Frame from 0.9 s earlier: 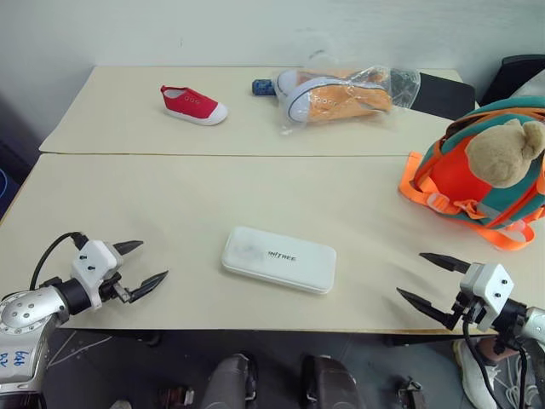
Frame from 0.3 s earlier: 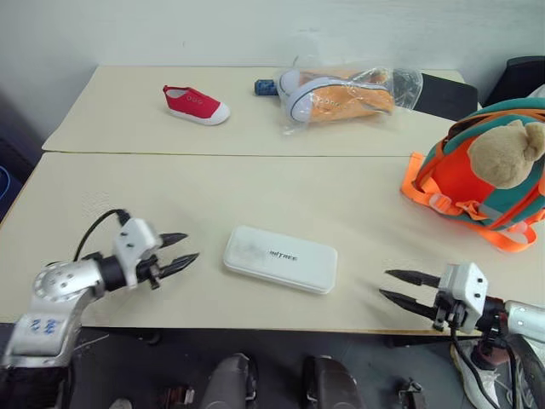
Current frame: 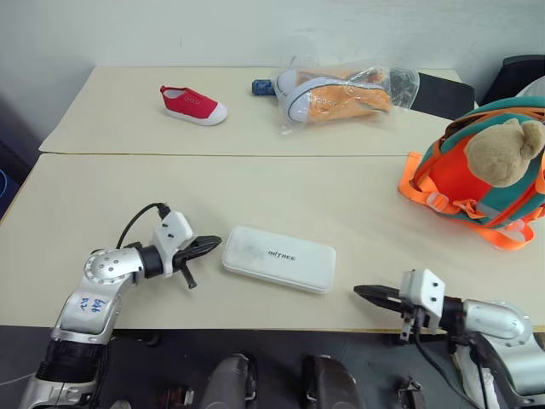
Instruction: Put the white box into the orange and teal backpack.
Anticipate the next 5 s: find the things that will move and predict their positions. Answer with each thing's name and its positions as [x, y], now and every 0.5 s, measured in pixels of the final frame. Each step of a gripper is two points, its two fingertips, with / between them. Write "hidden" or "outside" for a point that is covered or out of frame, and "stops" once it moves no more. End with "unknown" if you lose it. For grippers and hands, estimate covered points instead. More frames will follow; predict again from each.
white box: [279, 260] [290, 263] [311, 263] [311, 263] [299, 264] [300, 262] [303, 240] [283, 228] [262, 217] [248, 203] [276, 195]
orange and teal backpack: [490, 169] [490, 169] [490, 169] [490, 169] [499, 180] [499, 180] [494, 174] [476, 174] [459, 174] [418, 186] [412, 193]
tan plush bear zipper charm: [504, 153] [504, 153] [504, 153] [504, 153] [514, 163] [514, 163] [508, 158] [455, 146] [402, 135] [339, 145] [354, 175]
left gripper: [222, 240]/[221, 239] [235, 256]/[234, 253] [251, 274]/[248, 266] [227, 271]/[222, 273] [267, 253]/[260, 262] [277, 256]/[270, 262] [278, 245]/[272, 237] [259, 235]/[254, 228] [241, 225]/[235, 220] [227, 213]/[221, 207] [253, 206]/[249, 192]
right gripper: [353, 290]/[354, 287] [346, 279]/[347, 276] [369, 268]/[370, 266] [376, 263]/[377, 261] [352, 267]/[353, 263] [352, 268]/[353, 265] [445, 274]/[480, 253] [406, 242]/[433, 227] [367, 210]/[386, 200] [327, 219]/[341, 211] [350, 234]/[362, 223]

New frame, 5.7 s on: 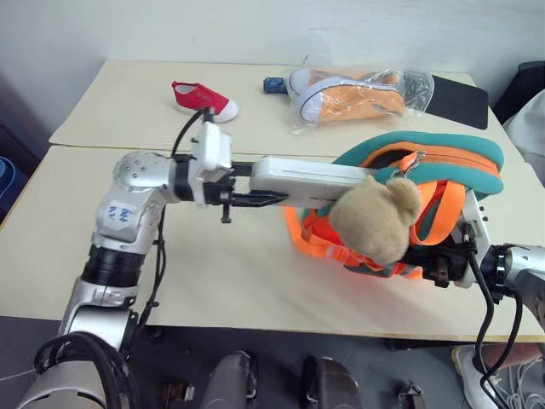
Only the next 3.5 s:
orange and teal backpack: [403, 204] [398, 195] [399, 188] [399, 189] [399, 190] [396, 190] [393, 190] [392, 187]
tan plush bear zipper charm: [376, 218] [366, 201] [357, 181] [367, 188] [375, 190] [326, 196] [286, 202] [280, 210]
left gripper: [290, 197]/[288, 171] [368, 177]/[363, 158] [286, 200]/[284, 155] [327, 207]/[327, 172] [349, 201]/[347, 184] [309, 203]/[306, 192] [270, 212]/[266, 202] [236, 247]/[228, 218]
right gripper: [383, 254]/[392, 239] [368, 244]/[379, 230] [362, 226]/[374, 215] [363, 227]/[374, 215] [364, 227]/[375, 215] [376, 225]/[387, 214] [386, 231]/[399, 218] [390, 269]/[410, 239]

